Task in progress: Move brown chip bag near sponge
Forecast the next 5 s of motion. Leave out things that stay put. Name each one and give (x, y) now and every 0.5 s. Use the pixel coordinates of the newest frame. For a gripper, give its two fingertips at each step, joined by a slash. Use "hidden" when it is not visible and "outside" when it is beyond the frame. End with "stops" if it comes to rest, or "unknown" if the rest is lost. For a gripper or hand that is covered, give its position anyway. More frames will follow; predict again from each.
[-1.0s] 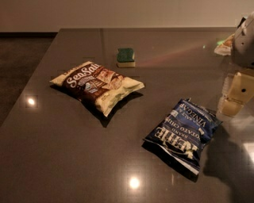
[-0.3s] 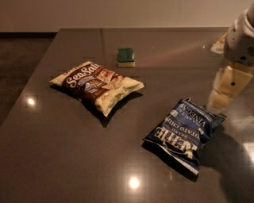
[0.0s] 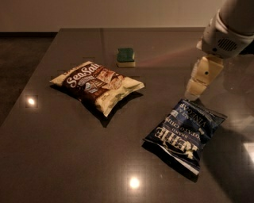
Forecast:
brown chip bag: (97, 86) (97, 86) (97, 86) (97, 86) (97, 86) (97, 86) (97, 87) (97, 86) (97, 85) (107, 83) (121, 79)
robot gripper: (190, 98)/(198, 47) (168, 89)/(179, 46) (151, 86)/(164, 50) (136, 88)/(149, 53) (120, 89)/(133, 57) (113, 93)/(125, 62) (106, 97)/(118, 67) (103, 98)/(112, 72) (108, 92)/(112, 79) (123, 79)/(125, 73) (137, 71)/(138, 67)

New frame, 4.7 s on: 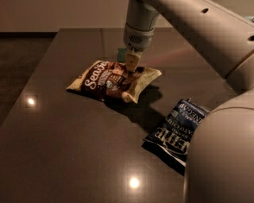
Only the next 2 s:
brown chip bag: (114, 81) (125, 77) (131, 75) (135, 75) (136, 77)
robot gripper: (131, 75)/(132, 70) (140, 69)/(141, 65) (146, 66)/(147, 62) (148, 67)/(150, 61) (145, 72)/(150, 59)

